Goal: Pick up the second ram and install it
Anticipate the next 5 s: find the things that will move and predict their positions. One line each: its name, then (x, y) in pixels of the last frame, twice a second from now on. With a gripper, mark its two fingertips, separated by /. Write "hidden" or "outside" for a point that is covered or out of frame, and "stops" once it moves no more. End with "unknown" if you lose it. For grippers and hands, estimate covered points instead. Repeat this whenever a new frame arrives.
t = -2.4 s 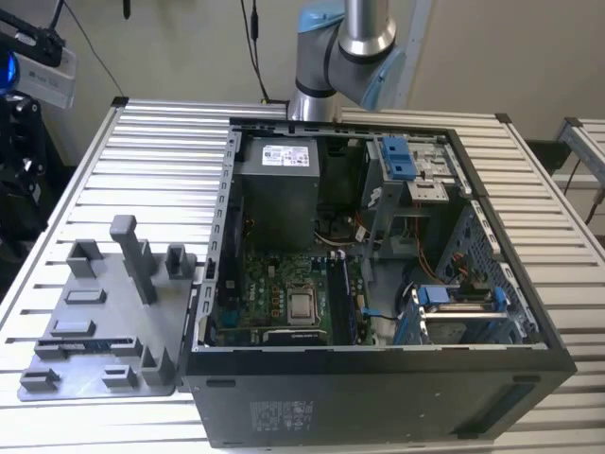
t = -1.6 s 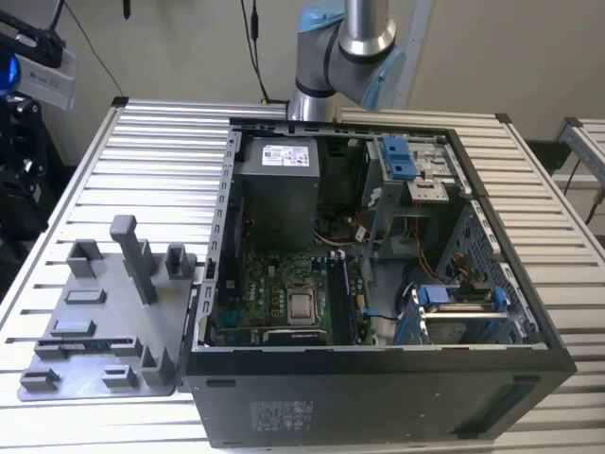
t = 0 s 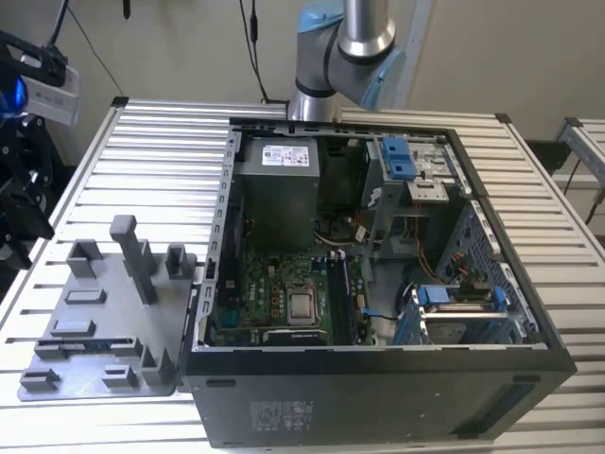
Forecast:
black two-finger gripper: (51, 237)/(28, 268) (52, 240)/(30, 270) (54, 243)/(32, 273) (56, 245)/(34, 276) (58, 250)/(36, 279) (58, 253)/(37, 283) (59, 255)/(38, 286) (61, 258)/(40, 288) (63, 260)/(42, 290) (64, 263)/(43, 292) (67, 267)/(47, 296)

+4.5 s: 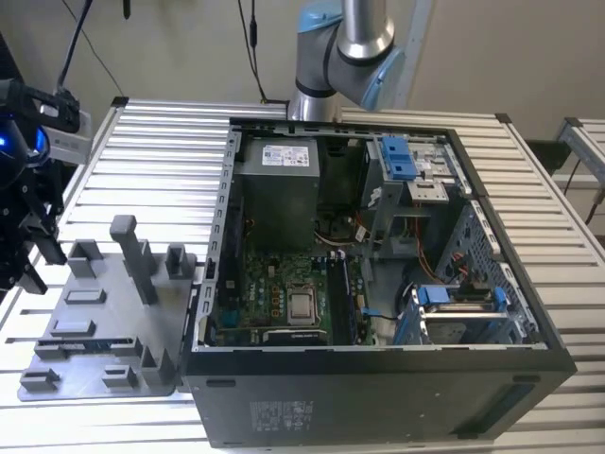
black two-finger gripper: (64, 263)/(43, 292) (67, 267)/(47, 296) (69, 270)/(50, 300) (72, 275)/(53, 304) (74, 279)/(56, 308) (76, 283)/(59, 312) (78, 287)/(62, 316) (81, 291)/(65, 320) (83, 294)/(68, 324) (85, 298)/(71, 328) (87, 302)/(73, 331)

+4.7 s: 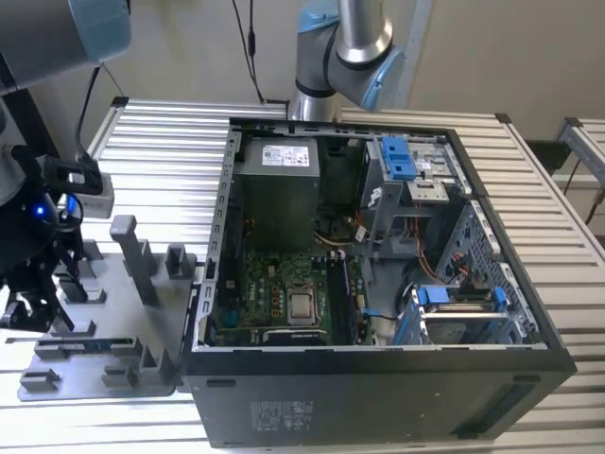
black two-finger gripper: (86, 300)/(72, 329) (88, 303)/(75, 333) (90, 307)/(77, 336) (92, 310)/(80, 340) (94, 314)/(82, 343) (95, 317)/(83, 345) (95, 320)/(84, 347) (95, 323)/(85, 350) (95, 327)/(85, 353) stops

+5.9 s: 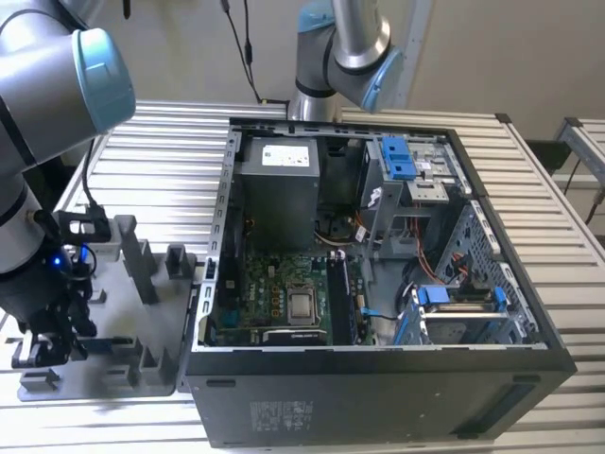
RAM stick: (86, 346) (86, 346) (86, 347) (86, 347) (86, 347) (85, 346) (85, 346) (84, 345) (82, 342) (79, 338) (77, 335)
black two-finger gripper: (95, 334)/(86, 358) (95, 336)/(87, 355) (94, 338)/(88, 353) (93, 340)/(89, 351) (93, 342)/(90, 349) (92, 342)/(89, 348) (92, 341)/(89, 348) (92, 340)/(89, 347) (89, 337)/(86, 344) (87, 334)/(84, 340) (85, 330)/(82, 337)

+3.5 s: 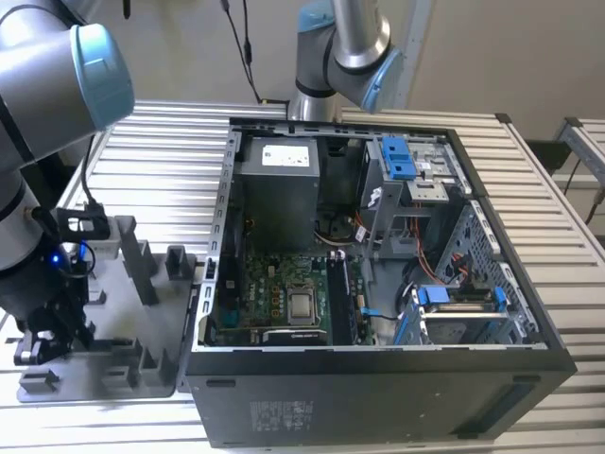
RAM stick: (84, 345) (82, 342) (79, 338) (77, 335) (75, 332) (73, 330) (71, 327) (69, 324) (67, 320) (64, 316) (61, 312)
black two-finger gripper: (92, 340)/(89, 347) (89, 337)/(86, 344) (87, 334)/(84, 340) (85, 330)/(82, 337) (83, 327)/(80, 334) (81, 324)/(78, 331) (79, 321)/(76, 328) (77, 318)/(74, 325) (75, 315)/(72, 321) (73, 310)/(69, 317) (70, 306)/(66, 313)

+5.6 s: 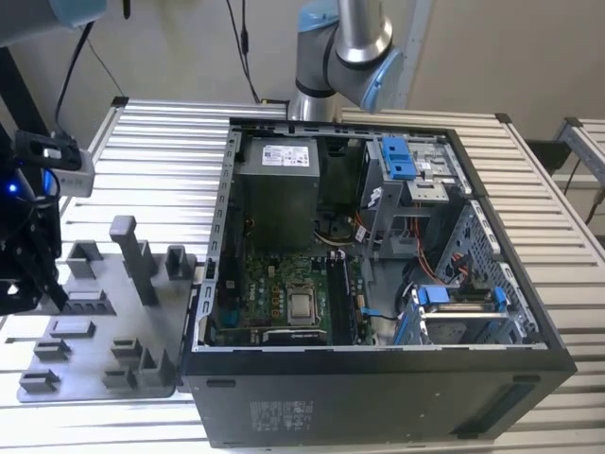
RAM stick: (58, 307) (54, 303) (51, 298) (47, 291) (43, 285) (38, 278) (34, 271) (29, 265) (24, 257) (19, 250) (13, 242)
black two-finger gripper: (66, 301)/(62, 308) (63, 296)/(59, 304) (60, 291)/(56, 299) (55, 284)/(51, 292) (51, 278)/(47, 286) (47, 271)/(42, 280) (43, 265)/(38, 273) (38, 258)/(33, 267) (33, 251)/(28, 259) (27, 243)/(23, 252) (22, 236)/(17, 244)

